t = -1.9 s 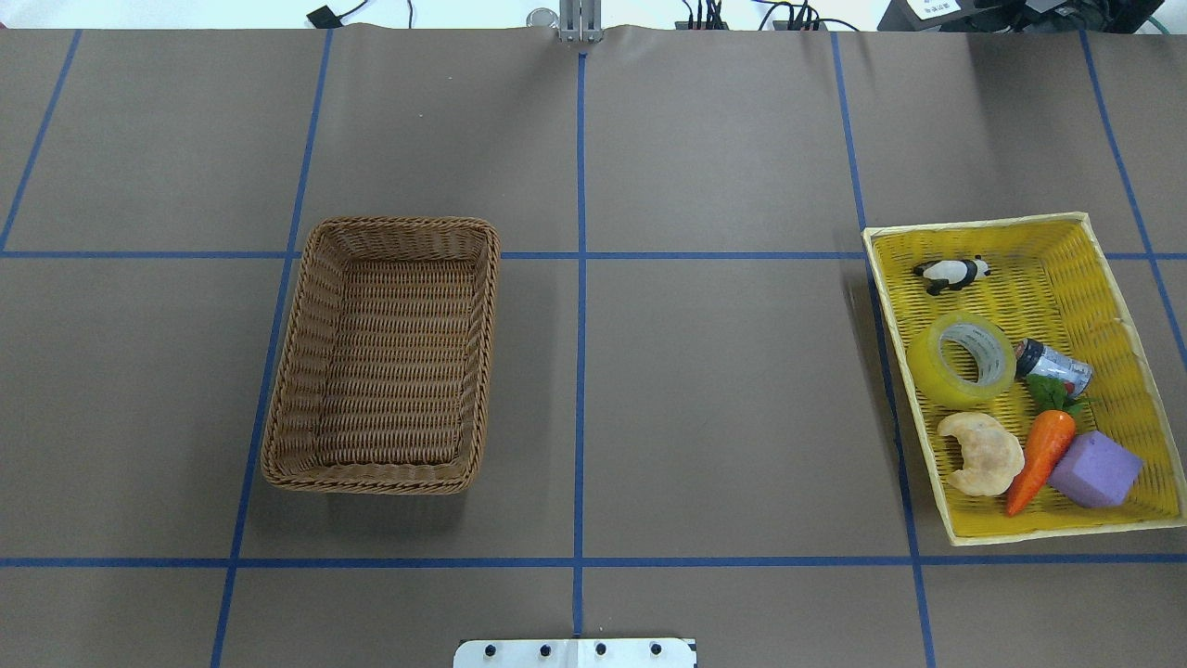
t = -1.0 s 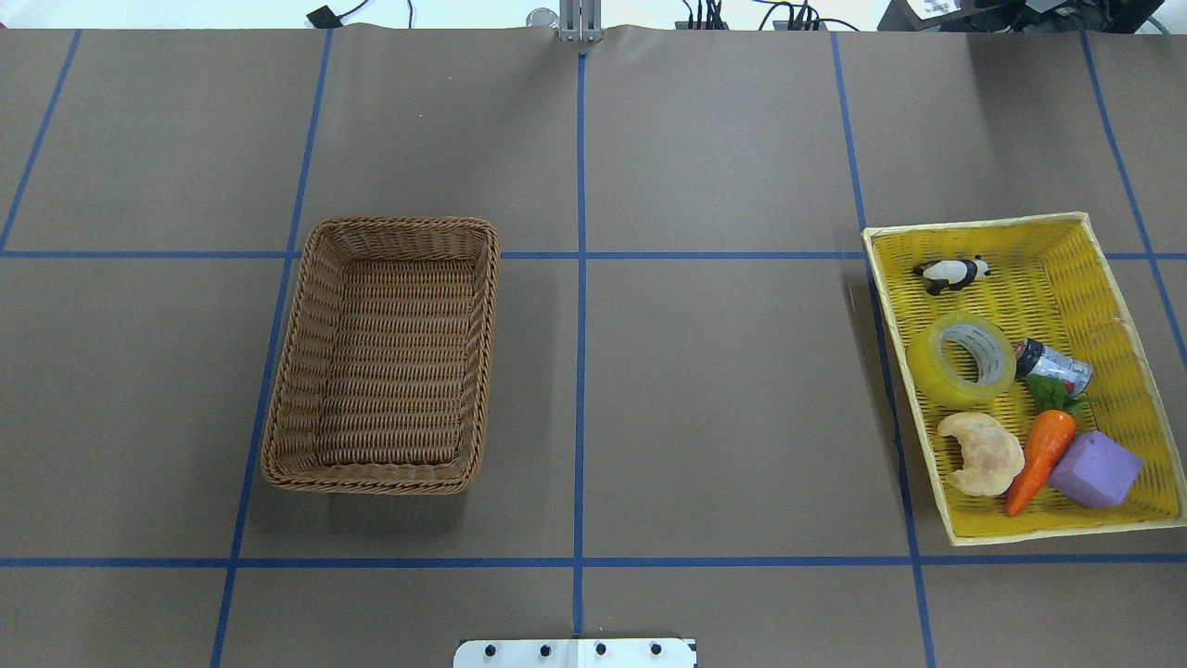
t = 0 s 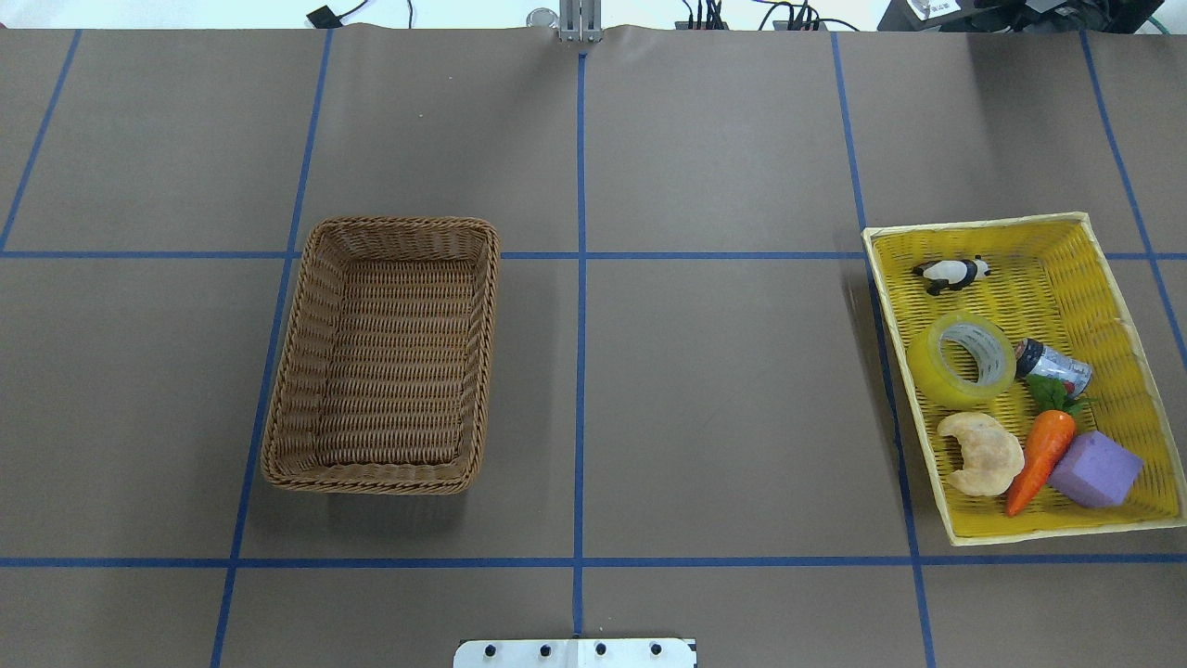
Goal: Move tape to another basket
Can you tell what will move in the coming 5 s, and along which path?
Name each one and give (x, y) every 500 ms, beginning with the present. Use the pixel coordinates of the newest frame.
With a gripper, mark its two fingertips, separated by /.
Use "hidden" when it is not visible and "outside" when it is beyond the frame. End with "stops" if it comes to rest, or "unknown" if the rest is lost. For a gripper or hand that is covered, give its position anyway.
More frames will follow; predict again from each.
yellow tape roll: (961, 360) (961, 360) (961, 360) (961, 360) (961, 360) (962, 361) (963, 361) (964, 356) (962, 315) (943, 283) (919, 273)
robot's left gripper: outside outside outside outside outside outside outside outside outside outside/(16, 183) (74, 185)/(131, 171)
robot's right gripper: outside (1183, 199)/outside (1080, 250)/(1144, 236) (992, 297)/(1050, 277) (970, 328)/(1020, 298) (979, 344)/(1024, 311) (978, 350)/(1016, 321) (983, 345)/(994, 337) (983, 304)/(992, 298) (948, 258)/(958, 256) (925, 276)/(932, 277)

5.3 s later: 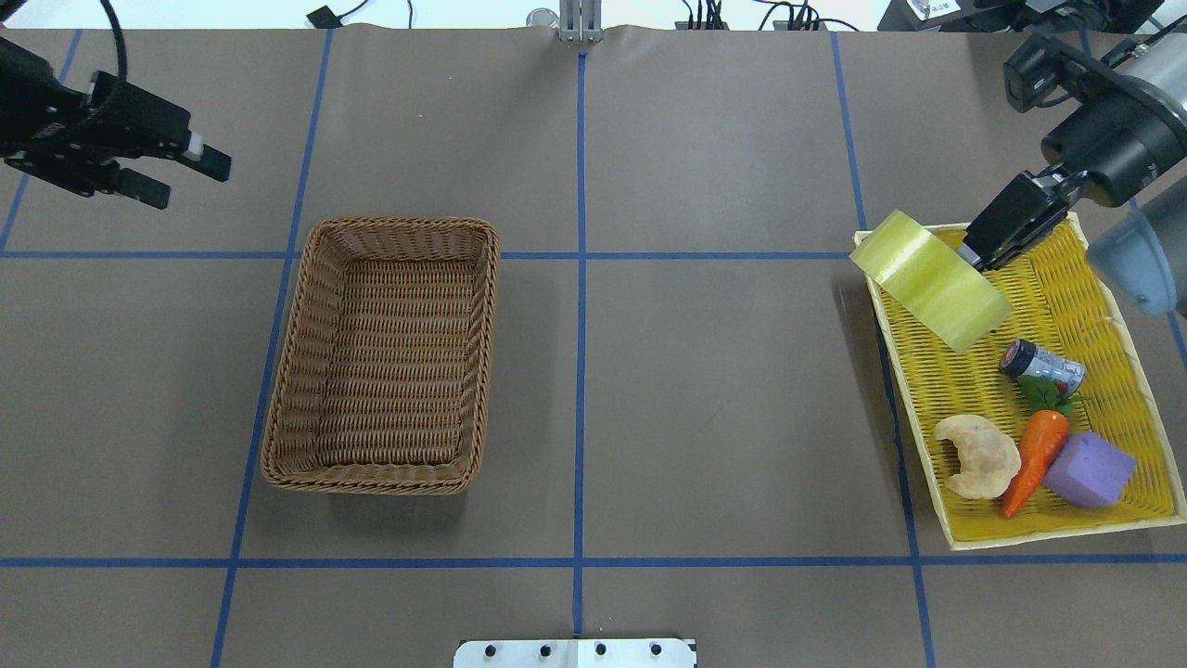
yellow tape roll: (931, 280) (961, 256) (940, 138) (862, 58) (791, 35) (744, 22) (699, 9) (666, 5) (644, 5) (638, 8) (632, 11)
robot's left gripper: (168, 199)/(224, 176) (336, 238)/(393, 203) (478, 230)/(526, 171) (597, 179)/(639, 89) (665, 154)/(694, 49) (657, 125)/(681, 15) (608, 31)/outside (608, 8)/outside outside outside outside
robot's right gripper: (928, 285)/(932, 289) (952, 274)/(949, 281) (918, 169)/(912, 184) (847, 77)/(842, 98) (764, 75)/(760, 98) (715, 53)/(713, 77) (690, 36)/(689, 60) (649, 24)/(648, 49) (629, 29)/(630, 53) (620, 29)/(621, 53) (615, 38)/(616, 62)

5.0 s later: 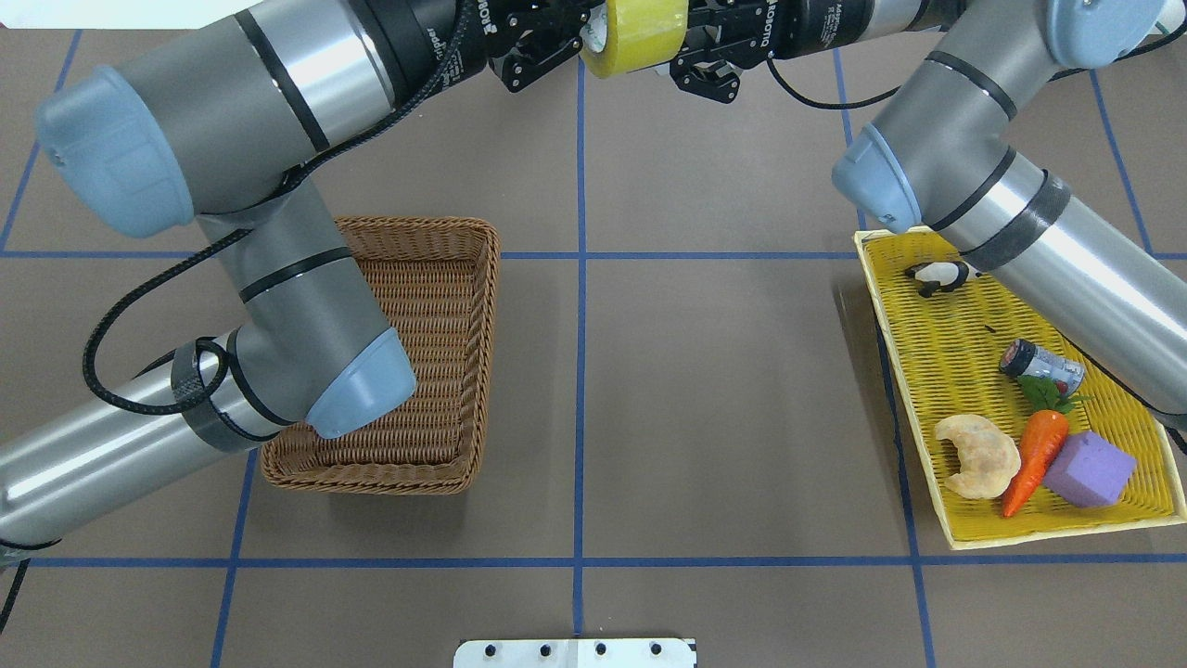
yellow tape roll: (632, 11) (630, 18) (628, 22) (625, 19) (599, 28) (504, 72) (394, 111) (319, 160) (286, 233) (302, 302) (347, 331)
robot's left gripper: outside outside outside outside outside (512, 23)/outside (419, 83)/(427, 68) (344, 123)/(360, 114) (319, 209)/(338, 204) (346, 301)/(366, 297) (396, 330)/(414, 327)
robot's right gripper: (615, 38)/(616, 62) (609, 39)/(611, 66) (603, 17)/(607, 74) outside/(613, 87) outside/(658, 89) outside/(737, 74) (839, 11)/(843, 80) (919, 30)/(931, 79) (962, 63)/(985, 97) (984, 91)/(1023, 114) (997, 120)/(1053, 125)

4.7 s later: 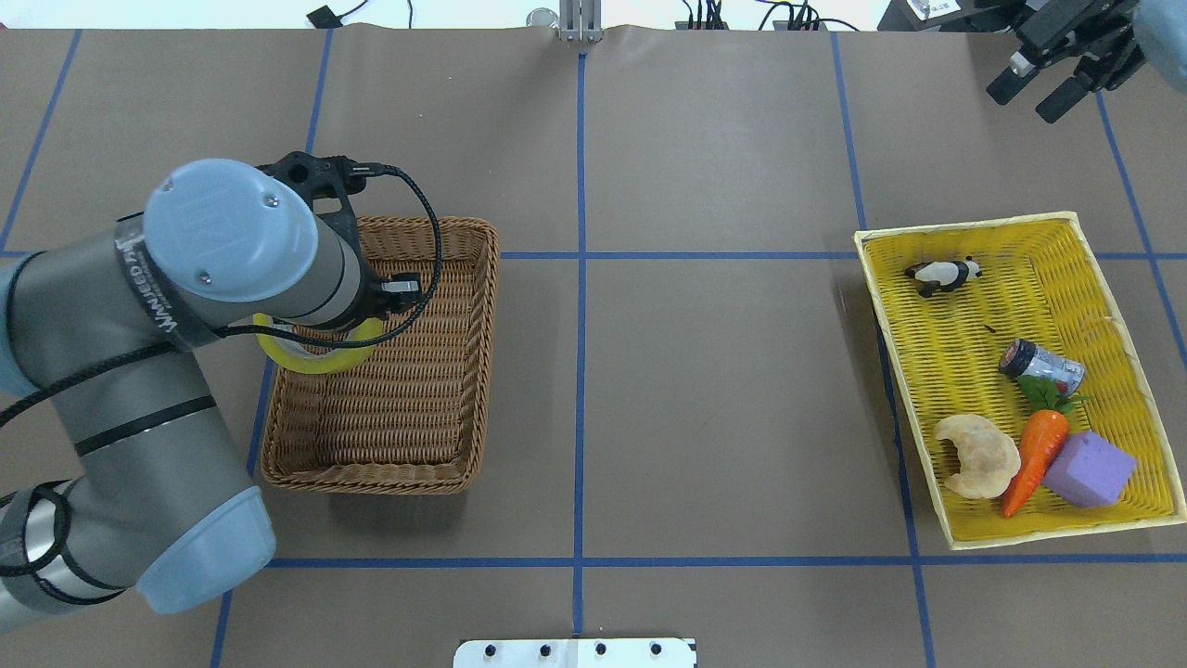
yellow tape roll: (319, 321) (368, 339) (383, 344) (393, 347) stops
robot's left gripper: (367, 316)/(386, 313) (410, 336)/(427, 334) (423, 349)/(439, 347) (415, 352)/(449, 348) (353, 285)/(428, 276) (135, 175)/(216, 191) outside outside outside stops
robot's right gripper: (995, 102)/(1044, 117) (994, 131)/(1052, 132) (996, 138)/(1058, 134) (996, 140)/(1058, 136) (1000, 137)/(1063, 130) (1054, 148)/(1121, 136) (1154, 188)/outside outside outside outside outside

